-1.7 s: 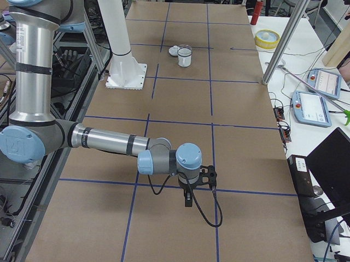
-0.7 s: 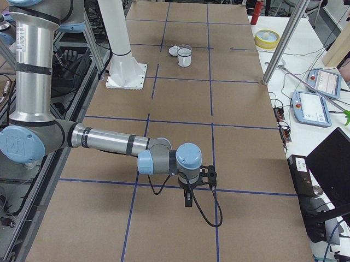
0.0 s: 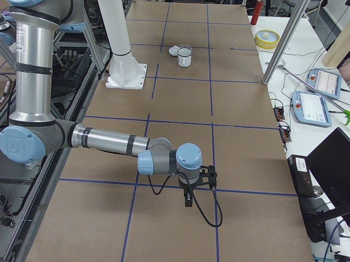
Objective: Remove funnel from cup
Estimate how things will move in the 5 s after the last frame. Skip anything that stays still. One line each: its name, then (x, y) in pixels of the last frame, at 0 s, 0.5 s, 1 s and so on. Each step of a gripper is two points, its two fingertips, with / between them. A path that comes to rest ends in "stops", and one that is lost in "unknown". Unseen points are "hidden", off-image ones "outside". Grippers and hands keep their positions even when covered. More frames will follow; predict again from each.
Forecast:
clear glass funnel: (185, 50) (185, 50) (185, 50) (185, 50) (185, 50) (185, 50) (185, 50) (185, 49) (186, 47) (186, 45) (196, 43)
robot's left gripper: (197, 3)/(199, 6) (196, 16)/(200, 19) (191, 28)/(197, 31) (185, 39)/(191, 44) (184, 46)/(190, 52) (186, 51)/(192, 57) (185, 55)/(190, 60) (186, 57)/(188, 59) (187, 55)/(187, 56) (191, 49)/(192, 50) (202, 40)/(203, 40)

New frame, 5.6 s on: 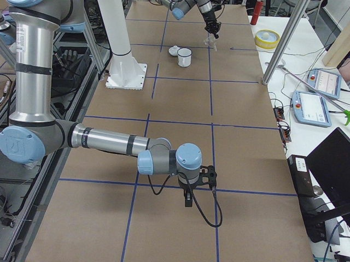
clear glass funnel: (211, 41) (219, 45) (227, 48) (224, 52) (222, 55) stops
robot's left gripper: (219, 42)/(219, 42) (230, 44)/(231, 44) (229, 45)/(230, 45) (226, 50)/(226, 50) (225, 52)/(225, 51) (225, 52)/(225, 51) (225, 52)/(225, 52) (224, 53)/(227, 50) (221, 52)/(227, 47) (209, 50)/(215, 46) (195, 44)/(202, 44)

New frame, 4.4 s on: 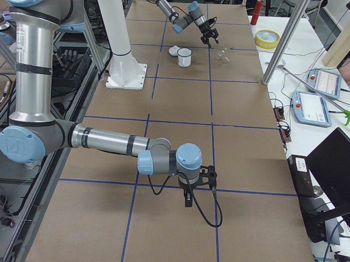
white lid with knob: (175, 51) (175, 51) (175, 51) (175, 51) (175, 51) (175, 51) (176, 51) (176, 46) (176, 41) (179, 44) (181, 47)
robot's left gripper: (211, 51)/(218, 47) (198, 45)/(204, 44) (184, 44)/(189, 47) (176, 45)/(181, 48) (173, 48)/(177, 52) (173, 50)/(176, 53) (175, 49)/(177, 51) (175, 43)/(177, 44) (175, 41)/(177, 43) (177, 46)/(179, 48) (181, 48)/(183, 50)

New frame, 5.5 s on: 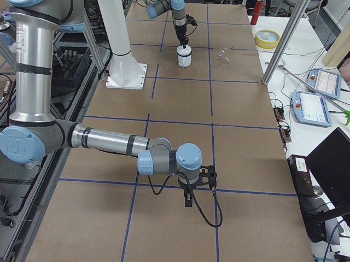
robot's left gripper: (182, 49)/(184, 51) (182, 49)/(185, 52) (183, 50)/(185, 52) (183, 51)/(185, 53) (183, 47)/(189, 53) (195, 33)/(199, 38) (202, 11)/(203, 16) outside outside stops

